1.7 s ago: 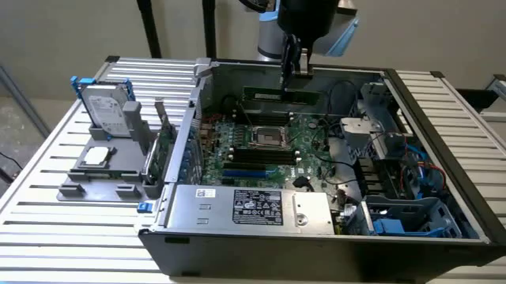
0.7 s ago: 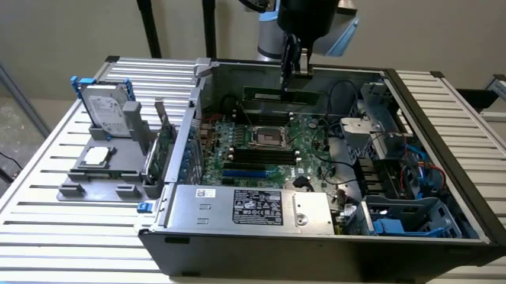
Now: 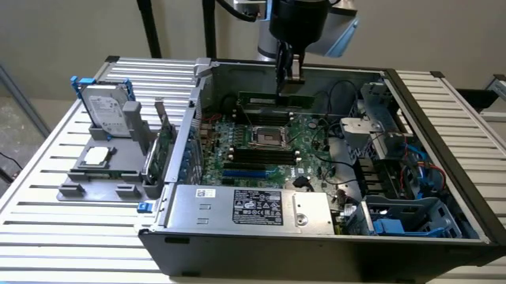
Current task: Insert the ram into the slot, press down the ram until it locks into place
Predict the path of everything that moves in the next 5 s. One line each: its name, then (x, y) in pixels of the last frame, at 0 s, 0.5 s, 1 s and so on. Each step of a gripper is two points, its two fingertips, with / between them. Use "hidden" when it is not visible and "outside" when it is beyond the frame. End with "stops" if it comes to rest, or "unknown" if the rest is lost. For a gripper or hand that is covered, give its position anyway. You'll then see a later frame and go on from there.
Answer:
green RAM stick: (276, 100) (273, 104) (272, 107) (271, 109) (270, 112) (269, 115) (268, 118) (268, 121) (268, 125) (267, 130) (267, 134)
gripper: (279, 103)/(279, 104) (276, 107)/(276, 108) (275, 110)/(276, 111) (275, 113)/(275, 114) (274, 114)/(274, 115) (273, 116)/(274, 117) (273, 119)/(273, 121) (272, 123)/(272, 124) (272, 127)/(272, 128) (271, 132)/(271, 133) (271, 137)/(271, 138)

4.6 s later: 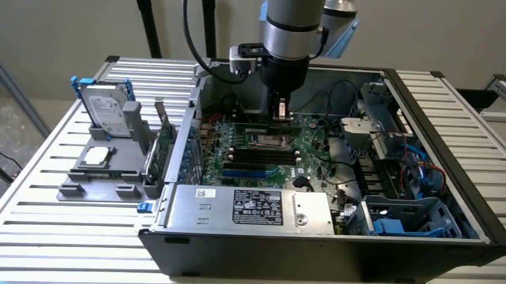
green RAM stick: (267, 131) (267, 135) (266, 140) (266, 144) (266, 148) (265, 150) (265, 151) stops
gripper: (271, 133)/(271, 134) (271, 138)/(271, 139) (270, 141)/(271, 143) (270, 145)/(270, 146) (270, 149)/(270, 150) (269, 151)/(269, 152) (269, 152)/(269, 153) (269, 153)/(269, 154) stops

